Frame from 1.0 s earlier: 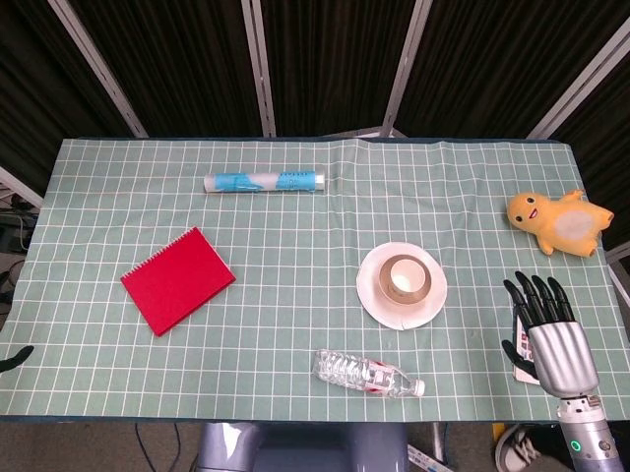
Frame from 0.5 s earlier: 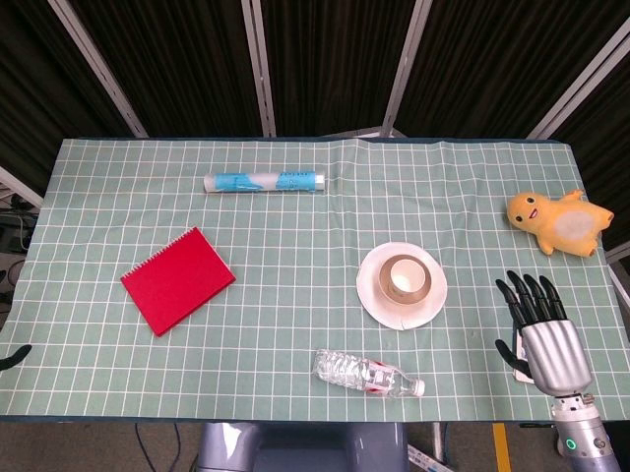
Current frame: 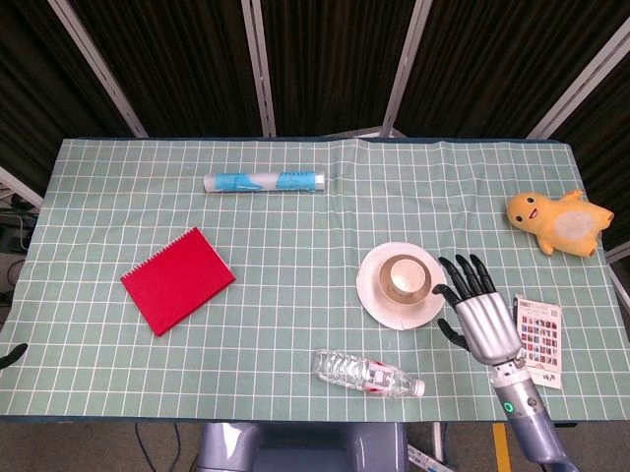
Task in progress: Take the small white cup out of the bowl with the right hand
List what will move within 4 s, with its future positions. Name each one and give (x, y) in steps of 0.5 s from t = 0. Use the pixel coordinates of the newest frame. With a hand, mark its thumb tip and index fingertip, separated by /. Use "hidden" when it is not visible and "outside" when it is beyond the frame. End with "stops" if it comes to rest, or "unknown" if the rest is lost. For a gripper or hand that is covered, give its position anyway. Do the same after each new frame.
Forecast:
small white cup: (407, 277) (407, 277) (407, 277) (406, 278) (411, 272) (451, 250) (501, 258) (501, 268) (500, 268)
right robot hand: (440, 322)/(434, 291) (424, 303)/(421, 285) (415, 301)/(413, 286) (413, 296)/(412, 285) (418, 288)/(417, 283) (458, 271)/(457, 265) (506, 274)/(507, 268) (504, 284)/(505, 275) (498, 293)/(499, 269)

